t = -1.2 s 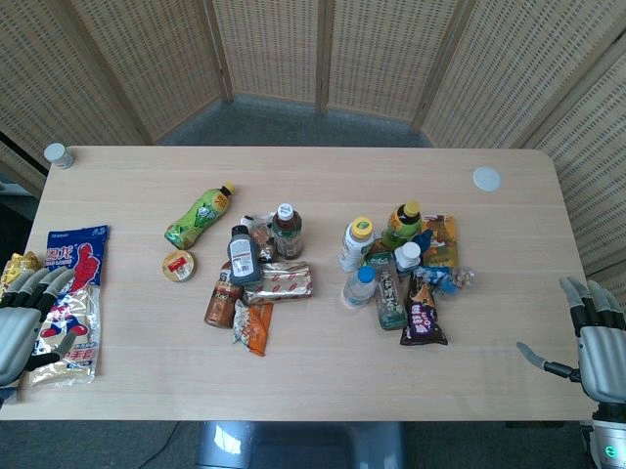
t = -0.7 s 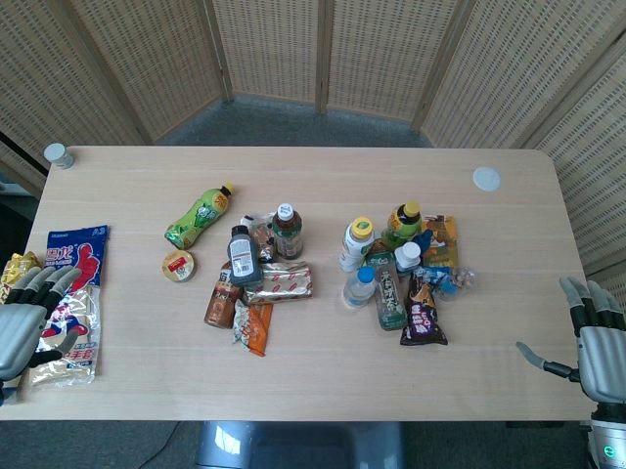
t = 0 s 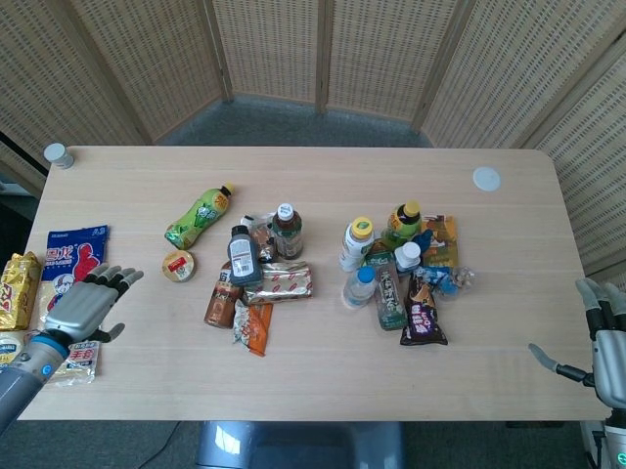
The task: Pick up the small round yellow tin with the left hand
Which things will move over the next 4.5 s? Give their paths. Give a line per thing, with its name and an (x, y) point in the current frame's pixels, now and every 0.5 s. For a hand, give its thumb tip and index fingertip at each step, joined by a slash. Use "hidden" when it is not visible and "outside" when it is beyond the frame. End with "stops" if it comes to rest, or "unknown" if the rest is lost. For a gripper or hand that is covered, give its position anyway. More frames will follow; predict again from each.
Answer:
small round yellow tin: (179, 266) (179, 266) (180, 265) (185, 273) (191, 286) (191, 286) (192, 286) (192, 286) (191, 285) (177, 260)
left robot hand: (123, 325)/(143, 274) (170, 312)/(178, 268) (182, 303)/(180, 267) (189, 315)/(187, 278) (188, 321)/(195, 279) (183, 306)/(200, 262) (187, 304)/(204, 262) (189, 304)/(205, 264) (188, 302)/(198, 268) (174, 278)/(178, 242)
right robot hand: (530, 345)/(578, 281) (544, 347)/(597, 284) (552, 349)/(609, 288) (554, 350)/(613, 289) (552, 349)/(611, 288) (555, 350)/(614, 290) (561, 352)/(623, 293) (565, 354)/(624, 296) (569, 355)/(624, 298) (562, 353)/(624, 295)

